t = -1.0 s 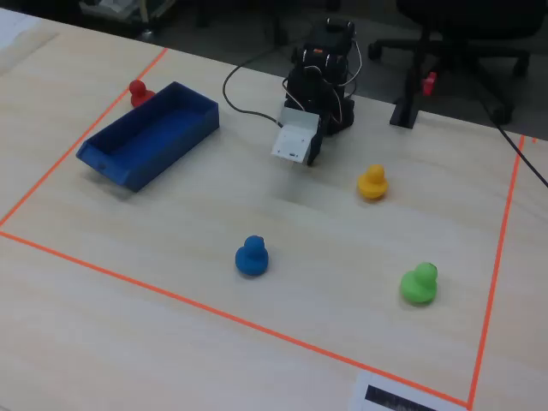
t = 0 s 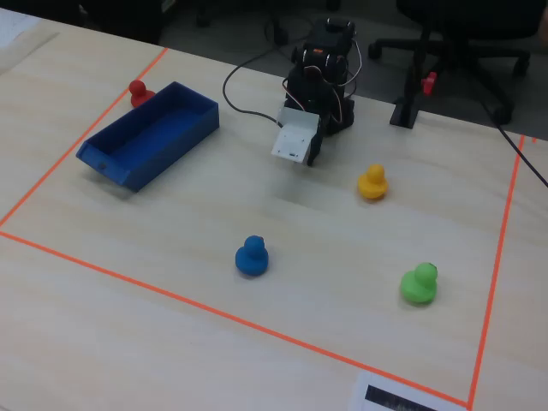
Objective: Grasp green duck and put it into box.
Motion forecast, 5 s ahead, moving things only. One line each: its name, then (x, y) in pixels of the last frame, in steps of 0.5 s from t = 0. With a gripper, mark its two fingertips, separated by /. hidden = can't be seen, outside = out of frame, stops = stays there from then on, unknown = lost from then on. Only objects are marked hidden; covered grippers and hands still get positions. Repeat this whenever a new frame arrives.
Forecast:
green rubber duck: (420, 284) (420, 284) (420, 284) (420, 284) (420, 284) (420, 284) (420, 284) (420, 284) (420, 284) (421, 288) (396, 268)
black robot gripper: (307, 165)/(311, 166) (307, 165)/(311, 166) (307, 165)/(311, 166) (307, 165)/(311, 166) (295, 163)/(302, 164) (354, 175)/(364, 173) (405, 202)/(437, 193) (391, 253)/(439, 240) (402, 281)/(449, 266) (404, 287)/(443, 277) (381, 268)/(413, 262)

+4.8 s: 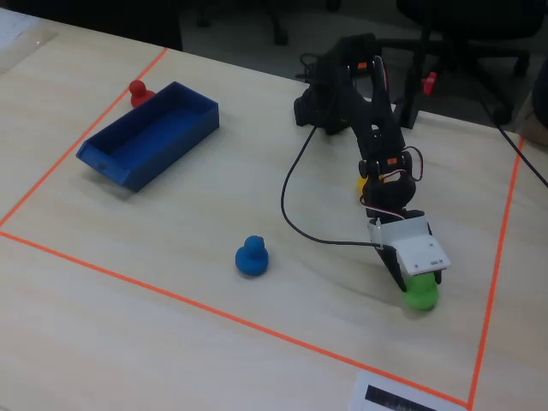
green rubber duck: (421, 290) (357, 234) (294, 177) (160, 97) (146, 97) (155, 110) (158, 120) (163, 133) stops
black robot gripper: (405, 291)/(439, 283) (345, 232)/(372, 230) (285, 174)/(306, 176) (160, 94)/(162, 99) (147, 94)/(146, 100) (155, 106)/(156, 113) (157, 105)/(159, 116) (190, 116)/(194, 126) (264, 145)/(271, 148) (296, 157)/(303, 158) (299, 159)/(305, 159)

